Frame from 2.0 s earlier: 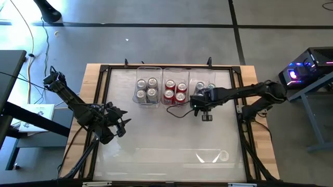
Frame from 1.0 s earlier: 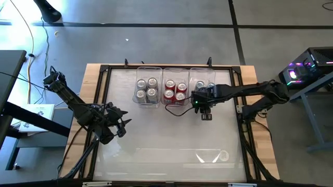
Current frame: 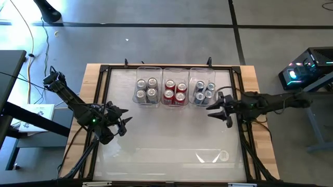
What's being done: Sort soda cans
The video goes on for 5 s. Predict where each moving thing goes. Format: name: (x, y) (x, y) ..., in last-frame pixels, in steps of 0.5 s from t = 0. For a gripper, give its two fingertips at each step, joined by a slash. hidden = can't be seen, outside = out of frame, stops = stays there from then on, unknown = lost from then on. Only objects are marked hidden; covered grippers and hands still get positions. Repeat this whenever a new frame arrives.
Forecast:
robot's left gripper: (129, 111)/(132, 117) (129, 109)/(133, 116) (129, 108)/(133, 114) (139, 115)/(141, 119) (137, 109)/(139, 113) (130, 101)/(131, 103) (134, 101)/(134, 101) stops
robot's right gripper: (207, 115)/(206, 109) (216, 113)/(214, 107) (214, 115)/(212, 109) (211, 115)/(209, 110) (210, 113)/(209, 108) (210, 113)/(209, 108) (210, 113)/(209, 108) (210, 115)/(209, 109) (210, 116)/(209, 110) stops

